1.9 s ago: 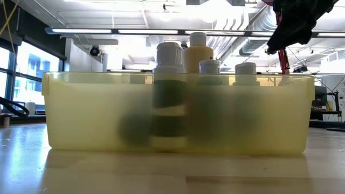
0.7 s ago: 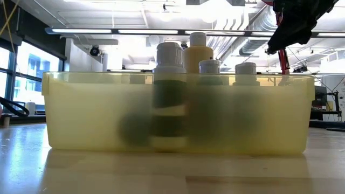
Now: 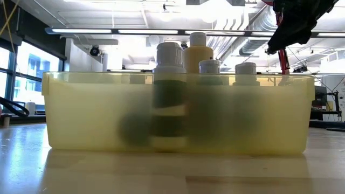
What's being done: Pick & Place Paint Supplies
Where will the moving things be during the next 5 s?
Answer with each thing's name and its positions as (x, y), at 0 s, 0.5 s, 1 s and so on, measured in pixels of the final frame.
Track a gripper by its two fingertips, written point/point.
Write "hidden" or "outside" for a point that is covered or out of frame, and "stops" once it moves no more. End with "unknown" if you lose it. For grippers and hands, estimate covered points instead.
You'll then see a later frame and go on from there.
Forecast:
robot's right gripper: (269, 45)/(270, 51) (271, 47)/(272, 52) (272, 48)/(273, 53) (271, 47)/(272, 52) (270, 47)/(272, 53) (270, 47)/(272, 53) (271, 47)/(272, 53) (268, 48)/(270, 52) (266, 51)/(270, 55) stops

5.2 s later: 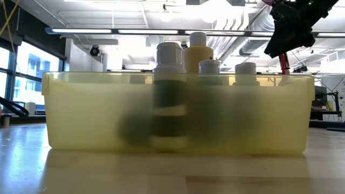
red plastic cup: hidden hidden hidden hidden hidden hidden hidden (2, 110) (9, 108) (10, 107) hidden
robot's right gripper: (265, 53)/(270, 57) (263, 51)/(268, 55) (265, 64)/(269, 67) (267, 67)/(271, 71) stops

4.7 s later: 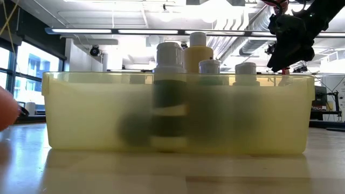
red plastic cup: (4, 109) hidden hidden hidden hidden (24, 70) (22, 76) (20, 82) (19, 86) stops
robot's left gripper: outside outside outside (13, 6)/(13, 6) outside (4, 46)/(4, 46) outside outside outside (1, 76)/(6, 75) outside

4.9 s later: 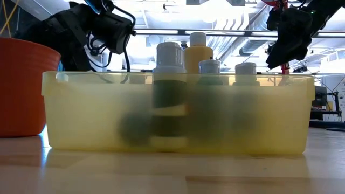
robot's left gripper: outside outside outside/(4, 67) outside/(3, 68) (5, 74)/(12, 71) (9, 78)/(16, 75) (5, 77)/(17, 72) (4, 76)/(15, 70) (16, 67)/(24, 63) (56, 48)/(63, 42) (112, 28)/(119, 28)

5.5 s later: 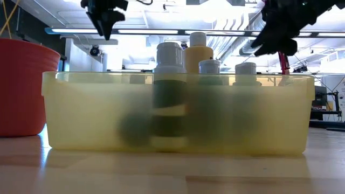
dark paintbrush: (336, 129) (336, 129) (336, 129) (336, 129) (336, 129) (336, 129) (336, 129) (336, 129) (333, 129) (326, 130) (326, 131)
robot's left gripper: (102, 35)/(107, 39) (97, 39)/(101, 44) (109, 43)/(114, 45) (124, 42)/(130, 42) (121, 41)/(126, 43) stops
robot's right gripper: (252, 48)/(254, 55) (246, 45)/(251, 53) (281, 73)/(291, 80) (307, 89)/(308, 90) (316, 110)/(316, 110) (317, 111)/(317, 111) (322, 112)/(322, 112) (337, 121)/(337, 121) (332, 130)/(332, 130) (300, 125)/(300, 125) (304, 99)/(304, 99)

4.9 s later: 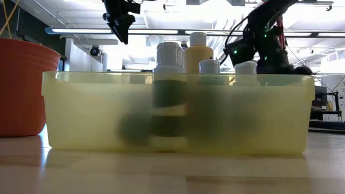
dark paintbrush: (326, 131) (326, 131) (326, 131) (326, 131) (326, 131) (326, 131) (326, 133) (326, 125) (323, 110) hidden (311, 129)
robot's left gripper: (122, 41)/(126, 43) (122, 41)/(126, 43) (122, 41)/(126, 43) (122, 41)/(127, 43) (122, 41)/(127, 43) (122, 41)/(127, 43) (122, 41)/(126, 43) (118, 43)/(121, 45) (107, 43)/(107, 43) (107, 25)/(107, 25) (96, 18)/(96, 18)
robot's right gripper: (293, 107)/(293, 107) (334, 89)/(334, 89) outside outside outside outside outside outside (343, 108)/(343, 108) (315, 89)/(315, 89) (303, 77)/(303, 77)

